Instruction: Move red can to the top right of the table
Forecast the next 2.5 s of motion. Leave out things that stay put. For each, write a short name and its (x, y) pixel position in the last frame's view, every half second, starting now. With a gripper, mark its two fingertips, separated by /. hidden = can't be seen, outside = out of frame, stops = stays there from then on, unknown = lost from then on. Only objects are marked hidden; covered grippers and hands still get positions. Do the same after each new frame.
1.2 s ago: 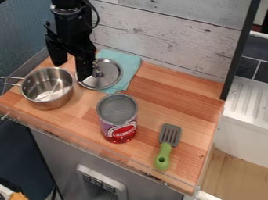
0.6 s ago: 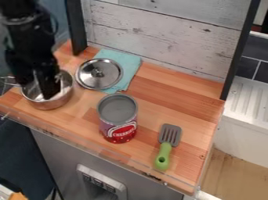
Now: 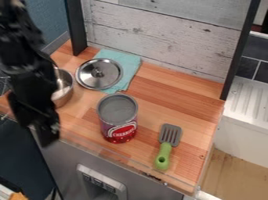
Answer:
red cherry can: (118, 118) (120, 116) (134, 103) (148, 90) (162, 77) (171, 78)
black robot gripper: (24, 125)/(47, 145) (59, 133)/(80, 154) (85, 116)/(107, 135) (111, 100)/(134, 116) (138, 83)/(161, 96) (135, 74)/(161, 88)

